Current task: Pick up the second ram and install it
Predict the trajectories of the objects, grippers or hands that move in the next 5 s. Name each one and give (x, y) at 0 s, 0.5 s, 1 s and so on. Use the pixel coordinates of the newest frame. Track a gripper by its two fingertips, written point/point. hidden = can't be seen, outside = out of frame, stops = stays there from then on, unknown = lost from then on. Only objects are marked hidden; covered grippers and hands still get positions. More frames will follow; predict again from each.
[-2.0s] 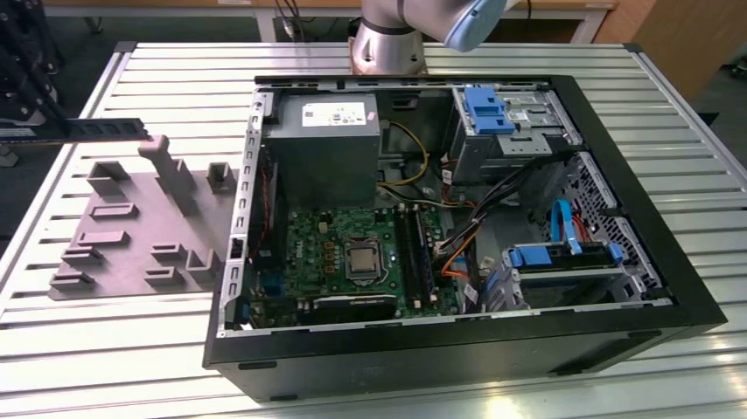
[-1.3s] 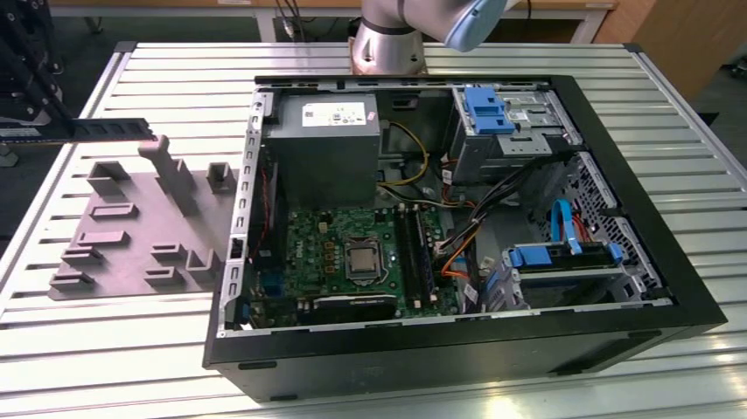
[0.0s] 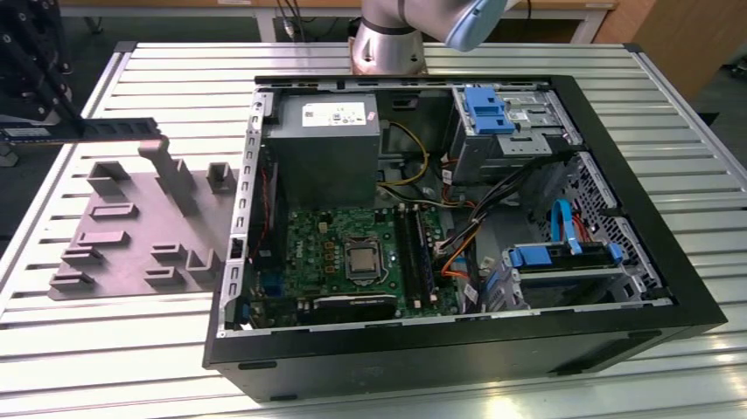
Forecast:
dark blue RAM stick: (77, 130) (80, 130) (83, 130) (86, 130) (89, 130) (92, 130) (95, 130) (98, 130) (100, 130) (104, 130) (108, 130)
gripper: (81, 144)/(79, 147) (84, 144)/(82, 147) (87, 144)/(85, 147) (90, 144)/(88, 147) (93, 144)/(91, 147) (95, 144)/(94, 147) (98, 143)/(97, 147) (100, 143)/(99, 147) (103, 143)/(102, 147) (106, 143)/(105, 147) (109, 143)/(108, 147)

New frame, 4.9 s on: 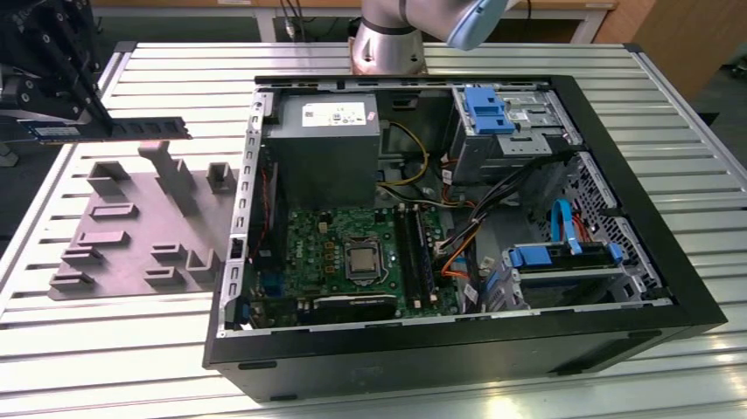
dark blue RAM stick: (107, 130) (110, 130) (113, 129) (116, 129) (119, 129) (122, 129) (123, 129) (125, 129) (126, 129) (132, 129) (138, 129)
gripper: (109, 143)/(107, 147) (112, 143)/(110, 147) (114, 143)/(113, 146) (118, 143)/(116, 146) (120, 143)/(119, 146) (124, 143)/(123, 146) (125, 143)/(124, 146) (125, 143)/(124, 146) (127, 143)/(125, 146) (133, 142)/(132, 146) (139, 142)/(138, 146)

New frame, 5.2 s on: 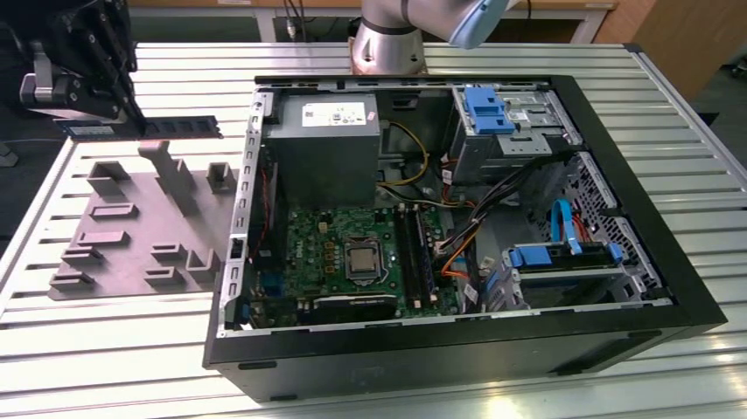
dark blue RAM stick: (140, 129) (143, 128) (146, 128) (147, 128) (149, 128) (151, 128) (153, 128) (154, 128) (156, 128) (163, 128) (169, 128)
gripper: (141, 142)/(140, 146) (144, 142)/(142, 146) (146, 142)/(145, 145) (149, 142)/(148, 145) (150, 142)/(149, 145) (152, 142)/(151, 145) (154, 142)/(153, 145) (155, 142)/(154, 145) (156, 142)/(155, 145) stops

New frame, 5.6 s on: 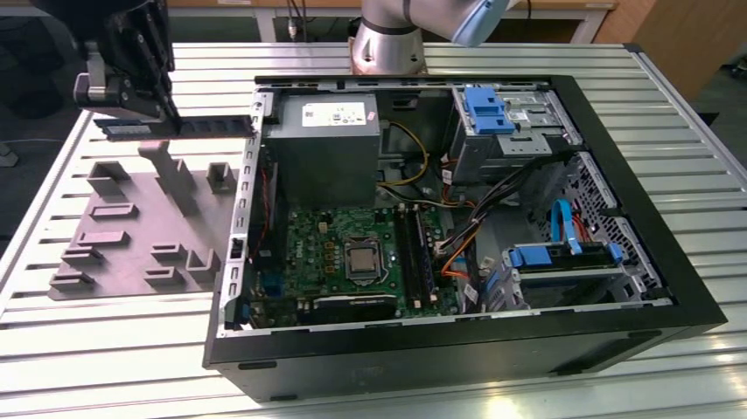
dark blue RAM stick: (176, 128) (197, 128) (218, 127) (238, 127) (260, 127) (283, 128) (305, 129) (330, 129) (351, 130) (362, 131) (370, 132)
gripper: (177, 141)/(176, 145) (199, 141)/(198, 144) (222, 140)/(222, 143) (240, 140)/(239, 143) (258, 141)/(258, 144) (281, 141)/(281, 145) (304, 142)/(304, 145) (326, 142)/(326, 146) (346, 143)/(346, 146) (359, 143)/(359, 146) (362, 143)/(362, 146)

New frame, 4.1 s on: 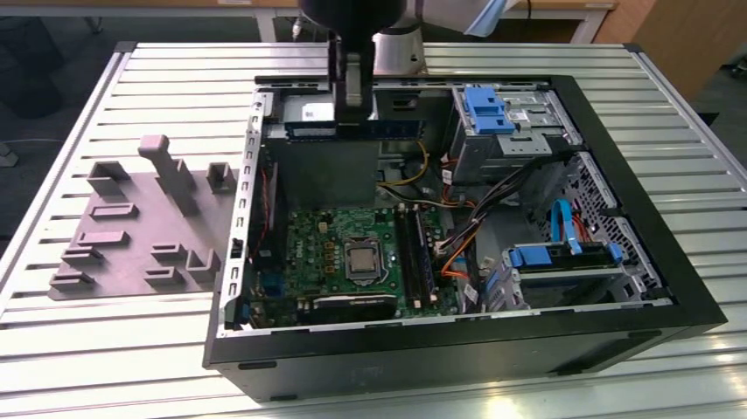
dark blue RAM stick: (355, 130) (364, 131) (372, 132) (378, 132) (385, 132) stops
gripper: (349, 143)/(350, 146) (360, 143)/(360, 146) (364, 143)/(364, 146) (378, 143)/(378, 146) stops

